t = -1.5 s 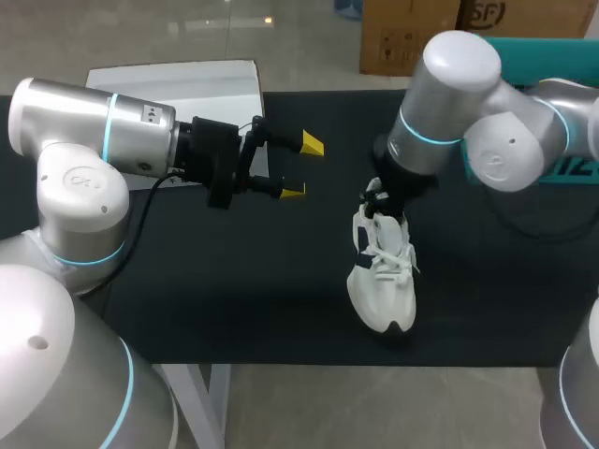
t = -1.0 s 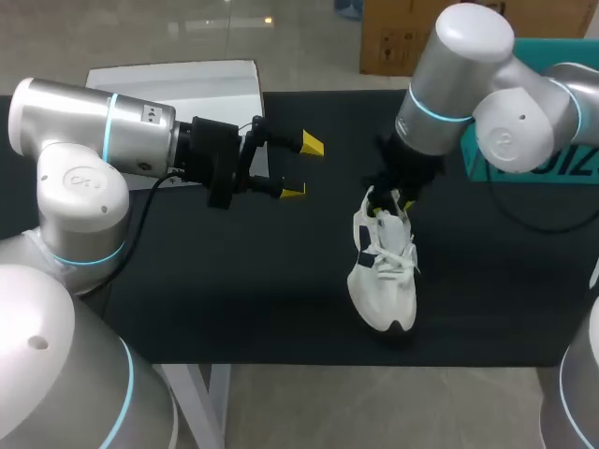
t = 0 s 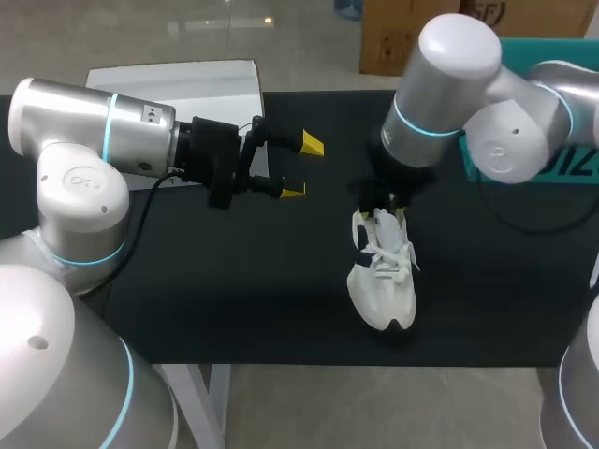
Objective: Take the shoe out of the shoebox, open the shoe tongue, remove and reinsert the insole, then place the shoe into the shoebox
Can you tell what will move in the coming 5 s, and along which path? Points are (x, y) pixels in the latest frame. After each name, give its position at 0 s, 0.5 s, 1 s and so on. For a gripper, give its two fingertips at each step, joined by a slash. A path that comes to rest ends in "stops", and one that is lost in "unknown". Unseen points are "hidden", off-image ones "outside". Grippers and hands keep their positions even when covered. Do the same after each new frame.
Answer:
robot's right gripper: (364, 215)/(389, 212) (380, 206)/(380, 206) (382, 220)/(382, 220) (386, 236)/(389, 236) (369, 233)/(398, 234) (359, 217)/(394, 217) (369, 214)/(417, 212) (394, 239)/(408, 240) (389, 234)/(390, 234) (399, 230)/(400, 230) (403, 221)/(411, 218)

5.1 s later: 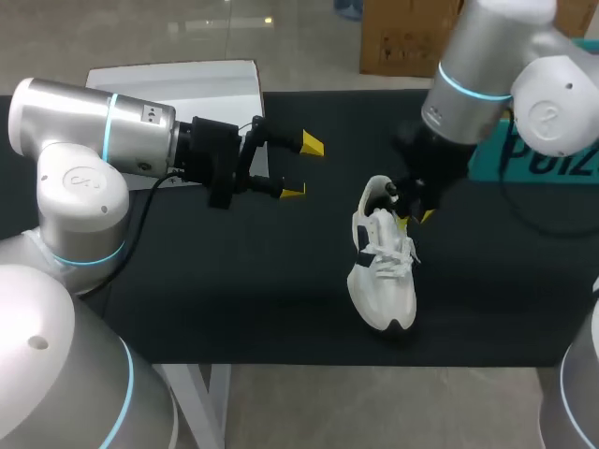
white sneaker: (382, 257) (382, 257) (382, 257) (382, 257) (382, 257) (382, 257) (382, 257) (383, 258) (405, 258) (404, 240) (424, 191)
robot's right gripper: (401, 225)/(414, 221) (393, 225)/(424, 205) (393, 224)/(414, 195) (393, 219)/(403, 183) (392, 209)/(393, 170) (380, 196)/(378, 161) (387, 200)/(385, 167) (383, 206)/(380, 175) (382, 200)/(381, 192) (387, 185)/(387, 181) (431, 120)/(433, 115)

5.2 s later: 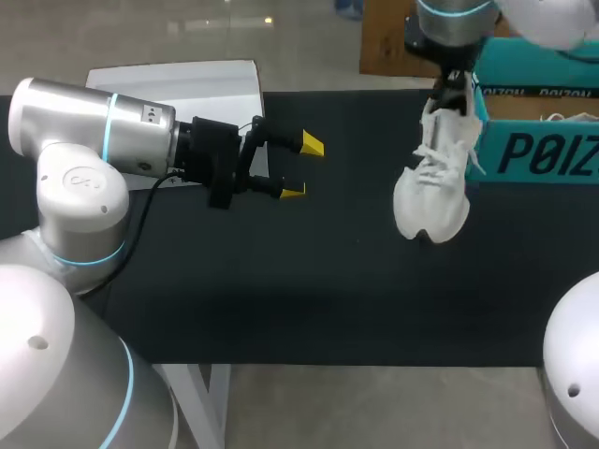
white sneaker: (438, 164) (487, 107) (491, 99) (505, 68) (517, 46) (530, 45) (550, 58) (560, 64) (563, 59) (563, 62) (561, 80)
robot's right gripper: (459, 86)/(462, 82) (521, 40)/(524, 36) (529, 38)/(532, 34) (578, 19)/(583, 17) (586, 18)/(592, 17) outside outside outside outside outside outside

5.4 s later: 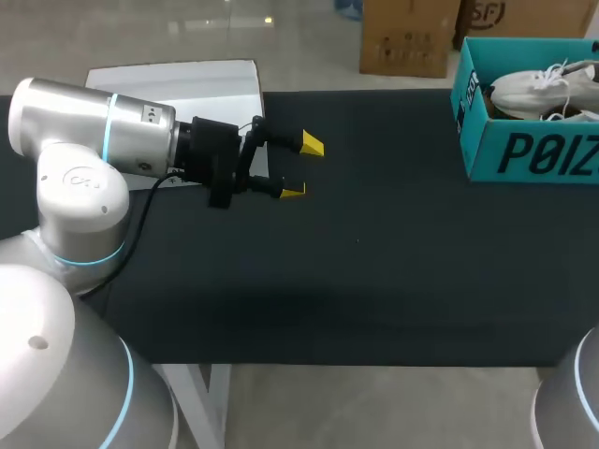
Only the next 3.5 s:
robot's left gripper: (322, 152)/(305, 187) (322, 152)/(305, 187) (322, 152)/(305, 187) (322, 152)/(305, 187) (322, 152)/(305, 187) (321, 153)/(304, 188) (287, 150)/(258, 189) (281, 148)/(238, 177)

